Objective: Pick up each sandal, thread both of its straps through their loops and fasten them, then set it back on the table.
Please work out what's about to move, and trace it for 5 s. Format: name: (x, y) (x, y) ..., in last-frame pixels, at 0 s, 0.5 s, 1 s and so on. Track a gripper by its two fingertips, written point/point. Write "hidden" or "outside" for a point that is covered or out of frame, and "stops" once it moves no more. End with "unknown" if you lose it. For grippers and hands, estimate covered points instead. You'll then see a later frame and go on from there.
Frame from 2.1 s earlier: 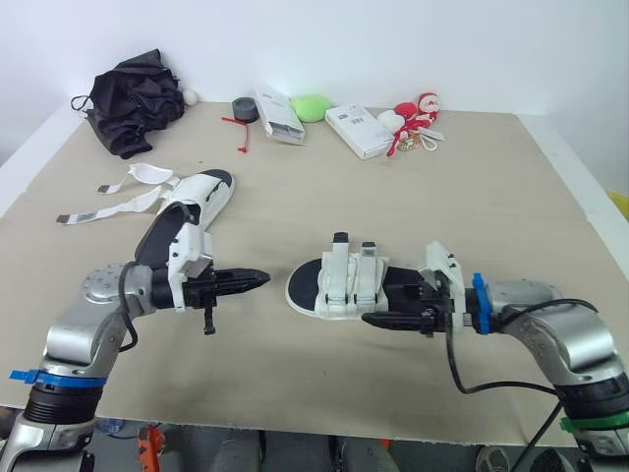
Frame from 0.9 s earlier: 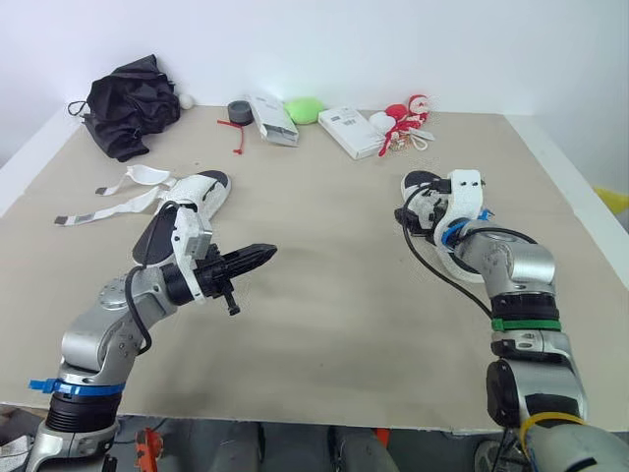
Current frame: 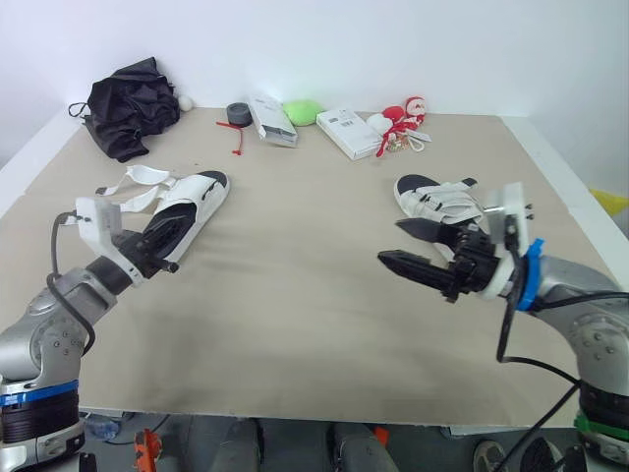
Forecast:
white strap sandal with black insole: (178, 216) (178, 216) (178, 216) (179, 216) (197, 225) (237, 248) (273, 269) (290, 285) stops
left gripper: (187, 219)/(184, 216) (181, 257)/(178, 254) (212, 229)/(188, 219) (222, 209)/(202, 200) (231, 216)/(224, 212) (263, 257)/(257, 253) (291, 295)/(287, 290) (306, 315)/(301, 308) (311, 315)/(305, 307) (312, 311)/(306, 304) (306, 328)/(298, 293)
right gripper: (377, 256)/(395, 223) (351, 267)/(369, 235) (346, 267)/(364, 236) (340, 260)/(360, 227) (345, 253)/(364, 222) (368, 255)/(380, 235) (381, 263)/(386, 254) (351, 289)/(354, 287) (325, 292)/(327, 289) stops

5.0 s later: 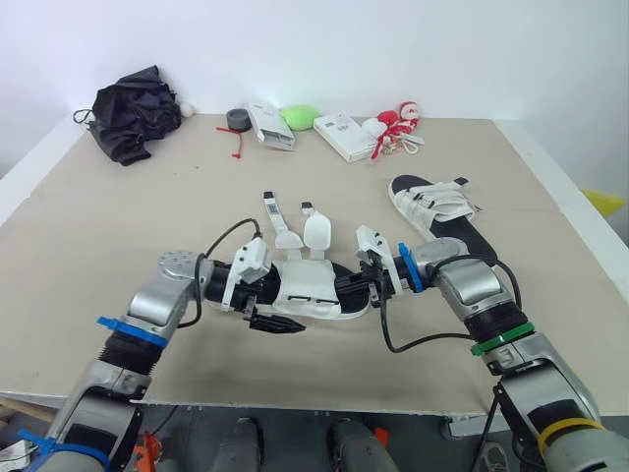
left gripper: (306, 328)/(298, 293) (260, 248)/(255, 250) (273, 210)/(261, 231) (278, 218)/(262, 235) (277, 226)/(262, 243) (274, 219)/(262, 242) (259, 213)/(247, 238) (294, 210)/(281, 235) (299, 214)/(291, 227) (297, 212)/(292, 218) (295, 250)/(291, 243)

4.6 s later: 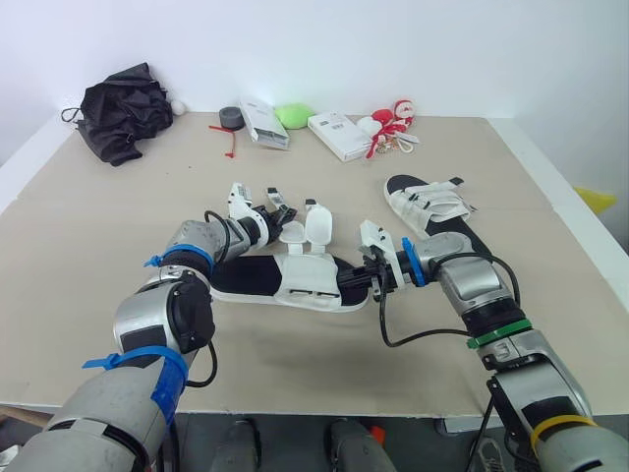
white strap sandal with black insole: (290, 275) (291, 281) (293, 286) (294, 291) (293, 290) (291, 292) stops
left gripper: (297, 211)/(292, 216) (294, 260)/(291, 250) (292, 308)/(290, 284) (289, 356)/(289, 318) (276, 359)/(277, 318) (281, 314)/(278, 296) (287, 268)/(279, 274) (292, 242)/(283, 258) (297, 243)/(292, 252) (313, 232)/(309, 236) (344, 273)/(345, 258)

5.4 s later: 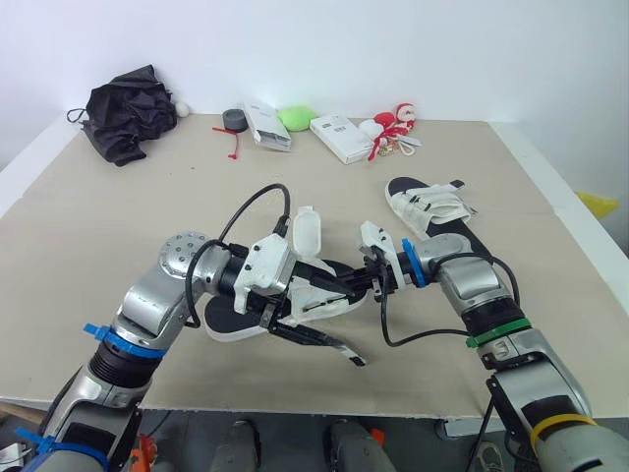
white strap sandal with black insole: (288, 296) (286, 295) (290, 286) (290, 281) (290, 281) (290, 281) (287, 281) (288, 281) (290, 281) (291, 279) (289, 272)
left gripper: (342, 344)/(354, 293) (268, 377)/(283, 326) (255, 377)/(263, 331) (279, 339)/(276, 311) (320, 312)/(311, 285) (282, 373)/(282, 333) (271, 345)/(274, 326) (267, 374)/(260, 354) (286, 376)/(280, 365) (288, 352)/(285, 349) (295, 283)/(291, 284)

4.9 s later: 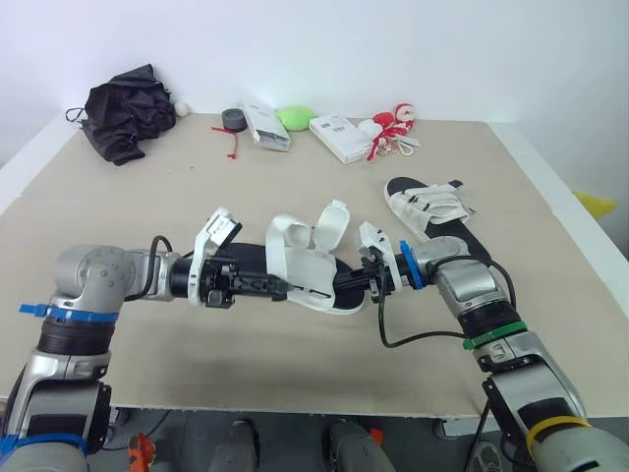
left gripper: (293, 287)/(289, 287) (304, 267)/(300, 269) (300, 279)/(296, 279) (303, 285)/(299, 284) (308, 289)/(304, 287) (316, 264)/(311, 265) (318, 245)/(313, 248) (314, 256)/(309, 257) (308, 266)/(303, 266) (301, 275)/(297, 274) (296, 299)/(291, 287)

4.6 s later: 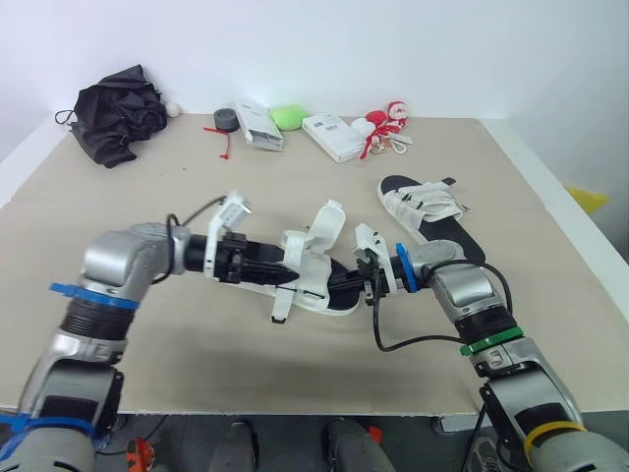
left gripper: (300, 276)/(296, 275) (295, 305)/(289, 290) (291, 333)/(283, 304) (288, 328)/(286, 324) (274, 369)/(272, 364) (317, 284)/(313, 284) (311, 246)/(307, 249) (325, 228)/(321, 232) (315, 232)/(310, 236) (311, 226)/(304, 234) (316, 209)/(307, 225)

